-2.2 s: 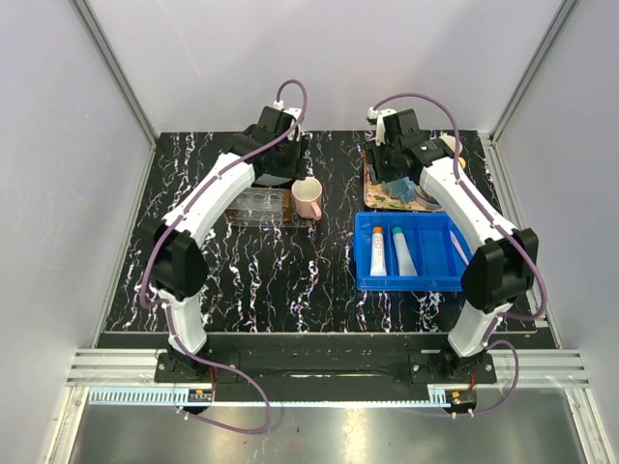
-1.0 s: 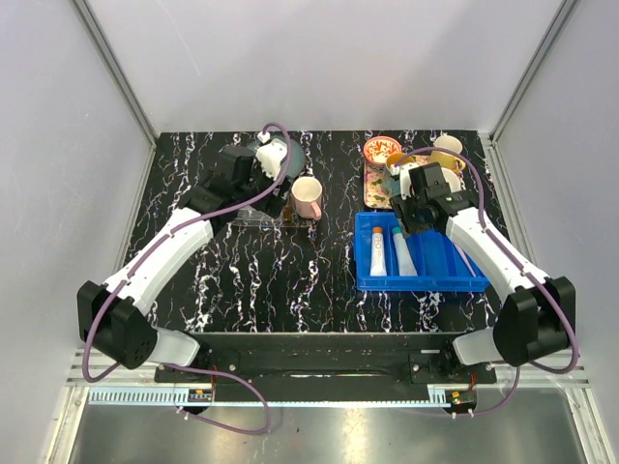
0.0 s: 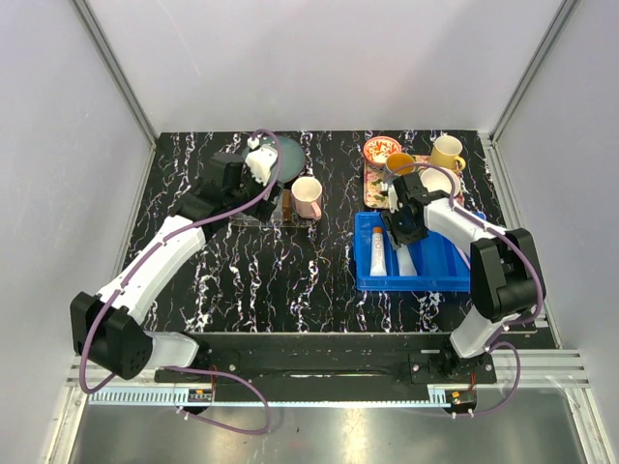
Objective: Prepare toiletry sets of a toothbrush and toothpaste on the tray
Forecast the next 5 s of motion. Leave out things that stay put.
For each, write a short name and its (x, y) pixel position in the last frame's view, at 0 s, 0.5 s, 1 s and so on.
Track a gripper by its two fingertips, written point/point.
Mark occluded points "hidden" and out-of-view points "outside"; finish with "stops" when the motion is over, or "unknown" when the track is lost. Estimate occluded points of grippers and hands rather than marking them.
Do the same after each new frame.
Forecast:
white toothpaste tube with green cap: (403, 252) (403, 252) (405, 252) (405, 240) (394, 207) (369, 208) (364, 209) (365, 211) (366, 213) (365, 213) (342, 185)
robot's left gripper: (251, 190)/(275, 205) (249, 190)/(274, 205) (249, 190)/(273, 205) (252, 191)/(276, 206) (284, 183)/(303, 202) (326, 177)/(338, 200) (345, 181)/(353, 201) (347, 182)/(353, 199) (352, 191)/(354, 198) (351, 190)/(354, 198) (328, 167)/(332, 172)
robot's right gripper: (394, 248)/(409, 243) (395, 251)/(408, 246) (399, 249)/(403, 248) (401, 233)/(404, 232) (388, 195)/(390, 194) (359, 204)/(361, 202) (354, 206)/(355, 204) (355, 207)/(356, 205) (355, 209)/(356, 207) (356, 213)/(361, 205) (359, 225)/(375, 204)

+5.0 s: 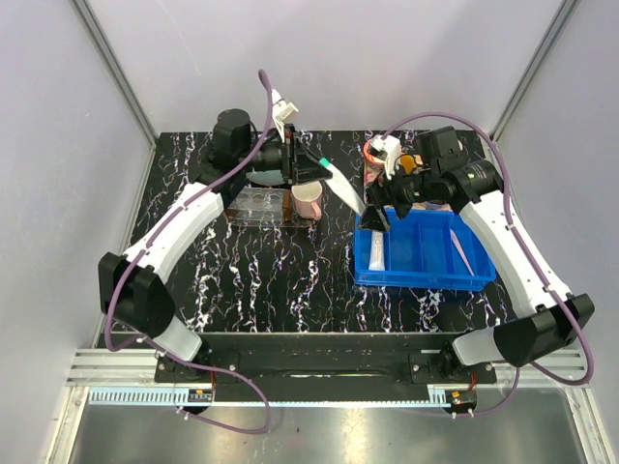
white toothpaste tube with green cap: (342, 186) (338, 179) (337, 175) (337, 176) (333, 187) (327, 203) (328, 207) (327, 208) (327, 213) (326, 204) (312, 166)
robot's left gripper: (329, 168)/(333, 173) (324, 164)/(328, 167) (322, 163)/(327, 164) (319, 163)/(327, 164) (305, 154)/(318, 177) (316, 174)/(321, 210) (332, 196)/(330, 230) (331, 202)/(331, 224) (327, 216)/(328, 218) (322, 205)/(323, 208) (300, 161)/(301, 162)
robot's right gripper: (359, 225)/(374, 204) (353, 215)/(371, 191) (351, 207)/(363, 192) (357, 197)/(357, 197) (356, 209)/(356, 209) (352, 222)/(352, 222) (351, 225)/(351, 225) (351, 225)/(351, 225) (351, 215)/(351, 215) (350, 210)/(359, 198) (343, 171)/(361, 154)

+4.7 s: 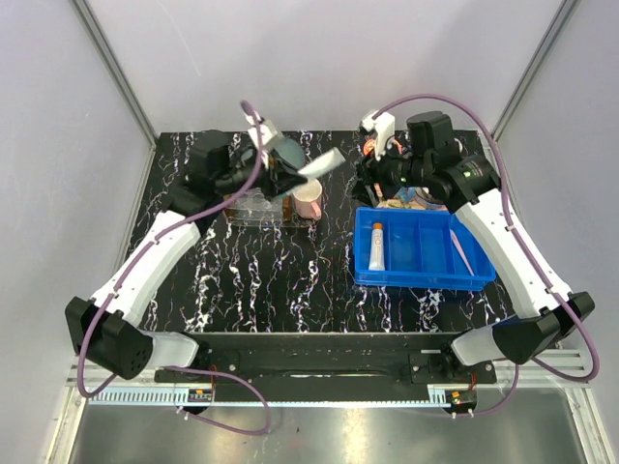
white toothpaste tube with green cap: (314, 170) (311, 163) (308, 157) (309, 155) (311, 156) (316, 168) (320, 205) (320, 213) (321, 218) stops
robot's left gripper: (306, 176)/(308, 179) (302, 163)/(302, 165) (305, 163)/(305, 165) (308, 161)/(308, 163) (309, 161)/(309, 163) (307, 162)/(313, 182) (310, 156)/(315, 186) (326, 181)/(327, 207) (327, 192)/(326, 209) (329, 202)/(328, 211) (328, 208)/(328, 208)
robot's right gripper: (350, 194)/(364, 179) (334, 164)/(348, 147) (320, 159)/(328, 146) (315, 160)/(319, 151) (309, 160)/(310, 158) (315, 173)/(316, 171) (322, 208)/(322, 206) (320, 216)/(321, 214) (324, 220)/(324, 218) stops

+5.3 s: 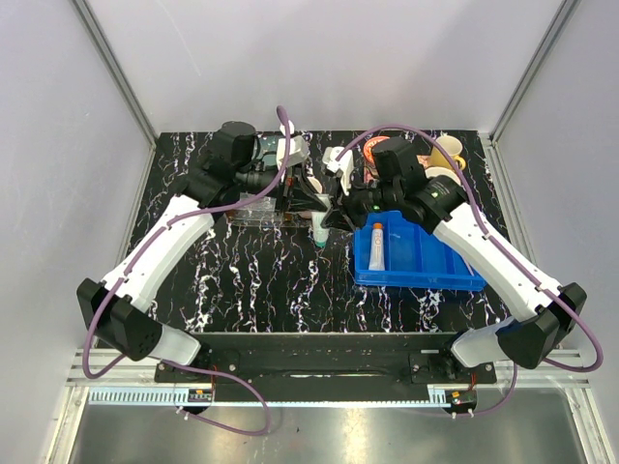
white toothpaste tube with green cap: (321, 220) (291, 195) (263, 173) (251, 165) (253, 168) (253, 170) (251, 172) (251, 173) (251, 175) (252, 179) (253, 182)
robot's left gripper: (327, 206)/(327, 206) (295, 182)/(295, 182) (262, 153)/(262, 153) (250, 152)/(250, 152) (254, 156)/(254, 157) (253, 157)/(253, 157) (253, 160)/(253, 160) (253, 163)/(253, 163) (251, 162)/(251, 162) (252, 168)/(252, 168) (253, 169)/(253, 170)
robot's right gripper: (323, 223)/(326, 215) (330, 224)/(341, 205) (350, 211)/(364, 195) (391, 208)/(409, 198) (401, 207)/(418, 198) (401, 208)/(418, 200) stops

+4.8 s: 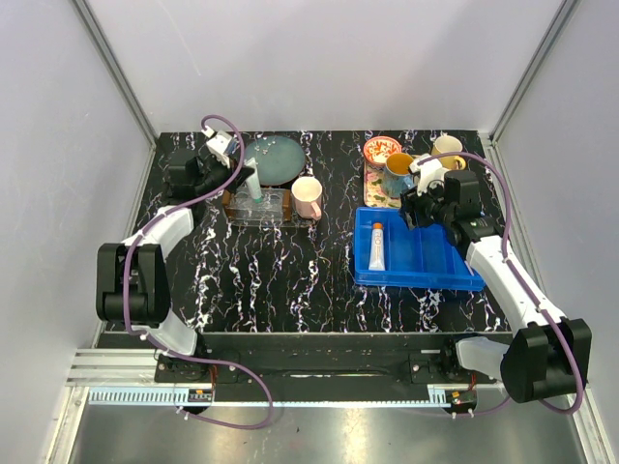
robot's left gripper: (253, 168)/(253, 169) (254, 171)/(254, 171) (254, 172)/(254, 172) (255, 173)/(255, 173) (256, 175)/(256, 175) (257, 177)/(257, 177) (257, 178)/(258, 179) (253, 175)/(261, 181) (248, 170)/(263, 181) (238, 142)/(259, 156) (235, 147)/(257, 161)

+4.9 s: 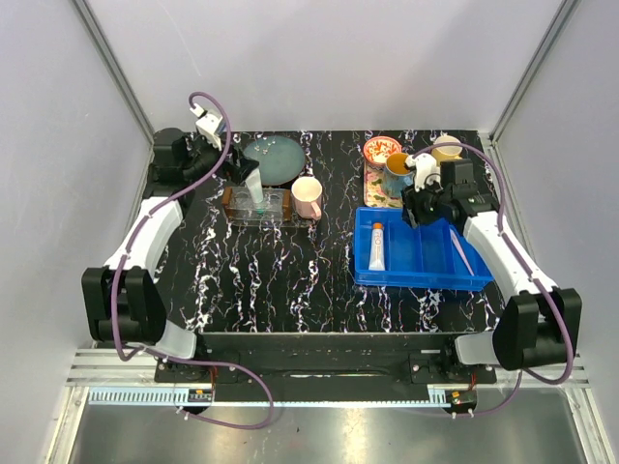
white toothpaste tube with orange cap: (377, 246) (377, 246) (377, 246) (377, 246) (376, 245) (374, 245) (375, 248) (376, 249) (379, 239) (366, 192) (345, 173)
robot's left gripper: (236, 147)/(258, 161) (229, 153)/(253, 166) (227, 157)/(251, 169) (228, 161)/(252, 172) (229, 163)/(252, 174) (229, 165)/(253, 176) (230, 165)/(253, 176) (234, 166)/(256, 177) (243, 160)/(263, 173) (279, 156)/(292, 174) (328, 160)/(330, 175)
robot's right gripper: (403, 217)/(415, 211) (373, 231)/(384, 223) (370, 238)/(383, 232) (370, 240)/(383, 234) (370, 240)/(383, 235) (367, 236)/(378, 232) (369, 236)/(376, 233) (372, 238)/(377, 236) (373, 227)/(378, 224) (364, 169)/(369, 166) (338, 146)/(341, 144)

